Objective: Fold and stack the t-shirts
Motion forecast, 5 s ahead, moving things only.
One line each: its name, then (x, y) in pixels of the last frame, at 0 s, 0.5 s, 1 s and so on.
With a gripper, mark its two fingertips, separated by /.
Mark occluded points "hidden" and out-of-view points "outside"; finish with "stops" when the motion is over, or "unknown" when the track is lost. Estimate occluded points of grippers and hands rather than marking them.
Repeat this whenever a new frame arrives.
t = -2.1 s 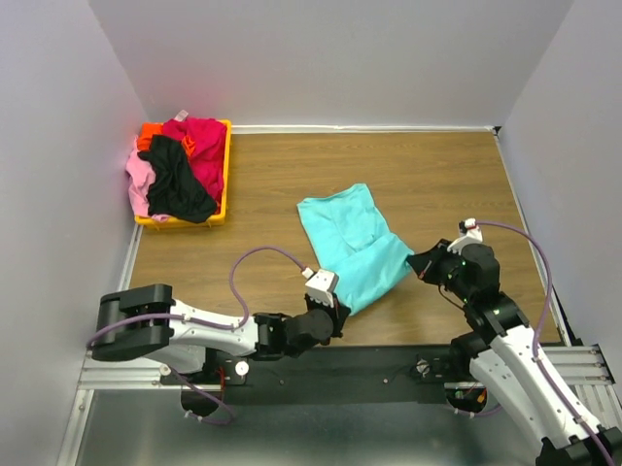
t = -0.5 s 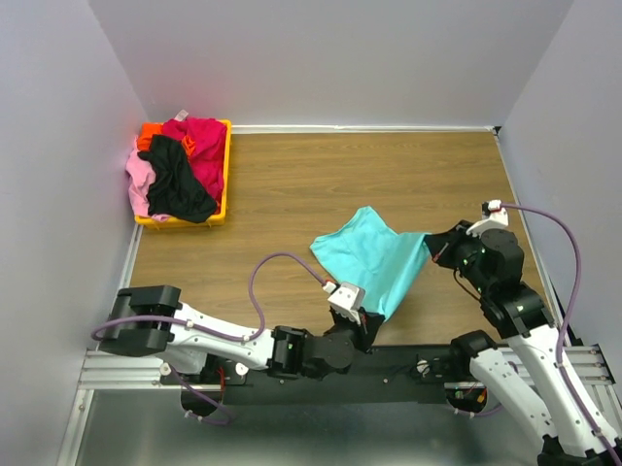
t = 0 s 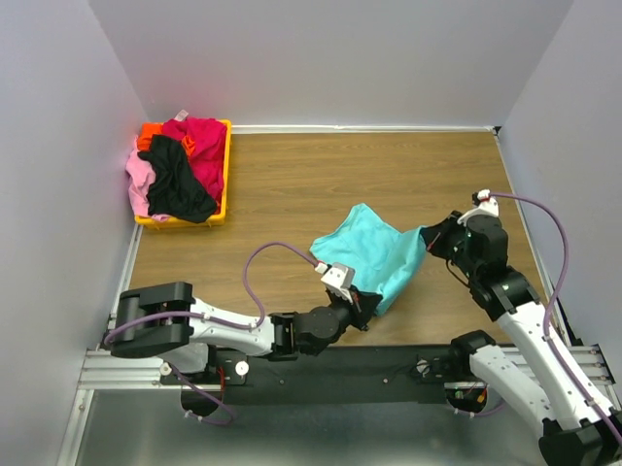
turquoise t-shirt: (372, 254) (365, 247) (359, 236) (349, 221) (342, 218) (339, 225) (341, 231) (344, 238) (347, 248) (344, 253) (343, 256)
robot's left gripper: (380, 294)/(380, 294) (367, 272)/(367, 272) (351, 252)/(351, 252) (335, 231)/(335, 231) (338, 238)/(338, 238) (335, 255)/(335, 255) (326, 267)/(326, 267) (328, 281)/(328, 281) (345, 313)/(345, 313) (320, 303)/(320, 303) (313, 315)/(313, 315)
robot's right gripper: (424, 229)/(424, 229) (418, 213)/(418, 213) (402, 196)/(402, 196) (380, 174)/(380, 174) (388, 192)/(388, 192) (385, 247)/(385, 247) (383, 274)/(383, 274) (390, 276)/(390, 276) (398, 270)/(398, 270) (386, 284)/(386, 284) (377, 297)/(377, 297)

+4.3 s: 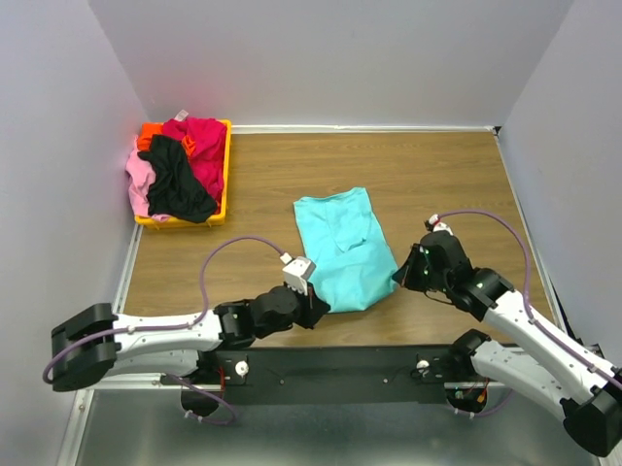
turquoise t-shirt: (344, 251) (343, 255) (343, 259) (342, 262) (343, 264) (343, 264) (343, 264) (345, 262) (349, 257) stops
robot's left gripper: (329, 306)/(329, 306) (315, 306)/(315, 306) (312, 319)/(312, 319) (309, 320)/(314, 321) (294, 305)/(318, 309) (283, 283)/(305, 281) (290, 278)/(309, 277) (307, 272)/(307, 272) (317, 263)/(317, 263) (301, 249)/(325, 251) (299, 279)/(322, 284)
robot's right gripper: (394, 276)/(394, 276) (373, 291)/(373, 291) (387, 301)/(387, 301) (395, 307)/(395, 307) (392, 307)/(392, 307) (390, 305)/(390, 305) stops

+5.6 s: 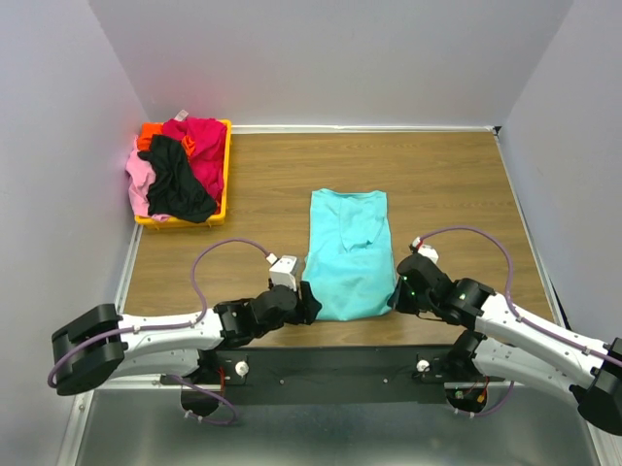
turquoise t-shirt: (350, 256) (350, 256) (351, 256) (348, 256) (345, 248) (346, 244) (351, 248) (350, 243) (344, 235) (346, 218) (343, 214)
robot's left gripper: (303, 301)/(320, 305) (305, 311)/(316, 313) (318, 312)/(318, 312) (320, 308)/(320, 308) (314, 288)/(314, 288) (321, 271)/(321, 271) (327, 270)/(327, 270) (328, 251)/(328, 251) (324, 241)/(324, 241) (306, 210)/(314, 210) (295, 201)/(317, 199)
robot's right gripper: (389, 301)/(389, 301) (390, 302)/(390, 302) (389, 301)/(389, 301) (389, 299)/(389, 299) (396, 281)/(396, 281) (403, 252)/(403, 252) (407, 245)/(407, 245) (404, 226)/(404, 226) (384, 203)/(384, 203) (372, 168)/(377, 169) (370, 150)/(397, 155)

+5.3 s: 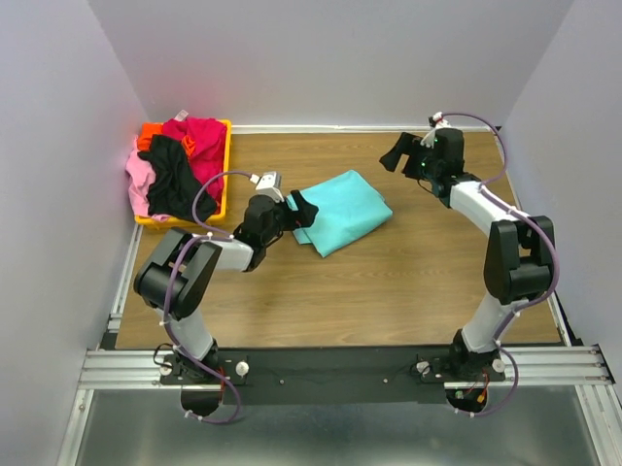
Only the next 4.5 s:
turquoise t-shirt: (340, 212) (340, 212) (340, 212) (346, 211) (349, 202) (398, 172) (422, 164) (441, 161) (461, 157) (463, 156)
robot's left gripper: (293, 209)/(316, 207) (287, 214)/(312, 212) (295, 216)/(314, 215) (315, 216)/(316, 216) (308, 206)/(332, 208) (300, 192)/(325, 195) (295, 200)/(321, 203) (291, 198)/(317, 201) (277, 188)/(306, 190) (254, 180)/(286, 180)
robot's right gripper: (381, 160)/(404, 166) (378, 183)/(396, 190) (373, 193)/(388, 201) (358, 198)/(370, 204) (366, 199)/(366, 199) (418, 173)/(418, 173) (469, 169)/(469, 169) (474, 158)/(489, 175) (491, 158)/(510, 177) (406, 173)/(431, 180)

